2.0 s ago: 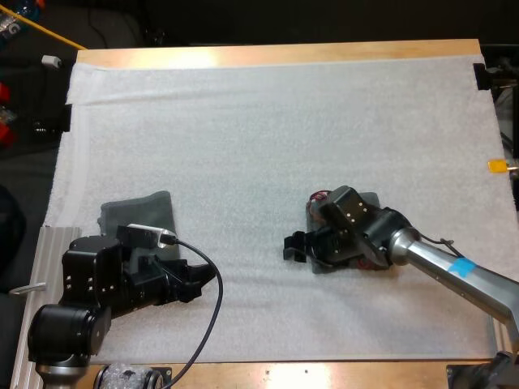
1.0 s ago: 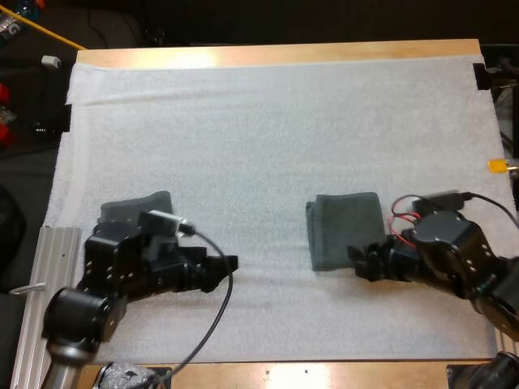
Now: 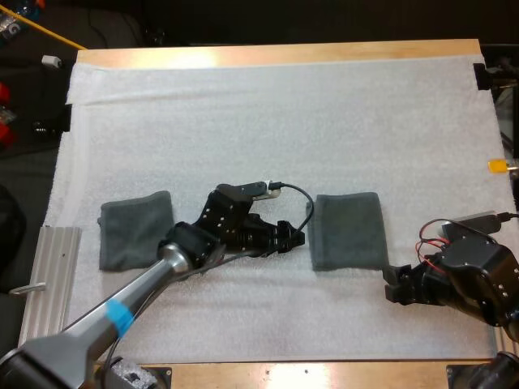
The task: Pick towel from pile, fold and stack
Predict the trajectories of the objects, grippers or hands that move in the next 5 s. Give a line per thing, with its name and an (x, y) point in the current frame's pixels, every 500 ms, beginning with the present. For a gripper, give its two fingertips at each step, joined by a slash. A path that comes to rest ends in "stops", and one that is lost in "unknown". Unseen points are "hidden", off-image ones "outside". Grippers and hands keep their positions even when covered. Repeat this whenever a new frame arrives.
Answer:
dark gray folded towel: (347, 232) (347, 232) (335, 229) (324, 225) (298, 223) (212, 222) (143, 223) (138, 228) (134, 232) stops
robot's left gripper: (284, 241)/(310, 232) (306, 232)/(333, 220) (321, 242)/(348, 227) (343, 243)/(351, 240) (282, 218)/(284, 218) (166, 214)/(169, 214) (134, 214)/(137, 214) (124, 232)/(128, 232) (119, 225)/(123, 225) (88, 222)/(123, 223) (111, 206)/(152, 202)
robot's right gripper: (387, 273)/(424, 252) (388, 276)/(425, 254) (390, 278)/(426, 256) (390, 278)/(426, 256) (390, 278)/(426, 256) (390, 278)/(426, 256) (380, 277)/(415, 255) (359, 275)/(389, 251) (358, 276)/(387, 253) (358, 276)/(387, 253) (356, 272)/(386, 249)

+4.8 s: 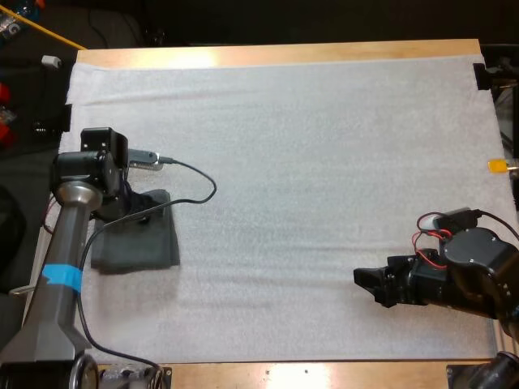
robot's left gripper: (103, 208)/(144, 205) (102, 201)/(144, 196) (103, 202)/(146, 196) (98, 207)/(142, 201) (99, 239)/(144, 234) (86, 285)/(135, 285) (85, 338)/(134, 339) (80, 308)/(131, 311) (107, 280)/(152, 282) (109, 275)/(153, 277) (109, 275)/(153, 277)
robot's right gripper: (358, 276)/(387, 253) (355, 253)/(387, 232) (420, 196)/(458, 188) (484, 210)/outside (504, 230)/outside (512, 269)/outside (509, 311)/outside (511, 297)/outside (490, 277)/outside (484, 274)/outside (484, 274)/outside

